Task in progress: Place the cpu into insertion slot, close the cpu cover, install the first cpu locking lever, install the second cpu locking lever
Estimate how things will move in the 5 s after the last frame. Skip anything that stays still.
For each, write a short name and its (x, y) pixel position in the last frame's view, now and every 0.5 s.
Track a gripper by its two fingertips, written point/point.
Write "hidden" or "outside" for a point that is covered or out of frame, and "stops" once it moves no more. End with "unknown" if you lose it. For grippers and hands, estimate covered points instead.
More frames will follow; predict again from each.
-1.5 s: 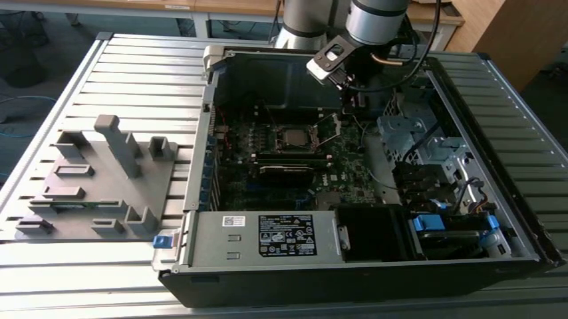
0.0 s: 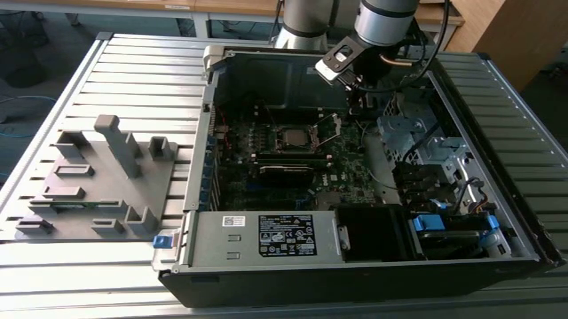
metal CPU socket cover: (327, 129) (327, 129) (327, 129) (327, 129) (327, 129) (326, 129) (325, 128) (325, 127) (324, 127) (319, 125) (313, 125)
gripper: (349, 118)/(349, 118) (350, 118)/(350, 118) (349, 119)/(349, 119) (349, 120)/(349, 120) (348, 122)/(348, 122) (348, 123)/(348, 123) (347, 123)/(347, 123) (344, 123)/(344, 123) (339, 123)/(339, 123) (333, 123)/(333, 123) (326, 124)/(326, 123)

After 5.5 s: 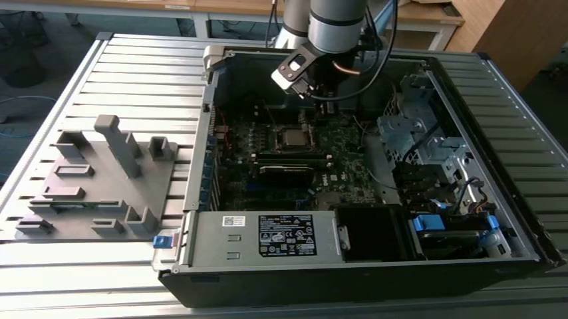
metal CPU socket cover: (306, 126) (298, 134) (295, 137) stops
gripper: (321, 124)/(321, 123) (319, 124)/(319, 123) (318, 124)/(318, 124) (314, 124)/(314, 124) (314, 124)/(314, 124) (312, 124)/(312, 124) (311, 124)/(311, 124) (304, 125)/(303, 125) (300, 127)/(300, 127) stops

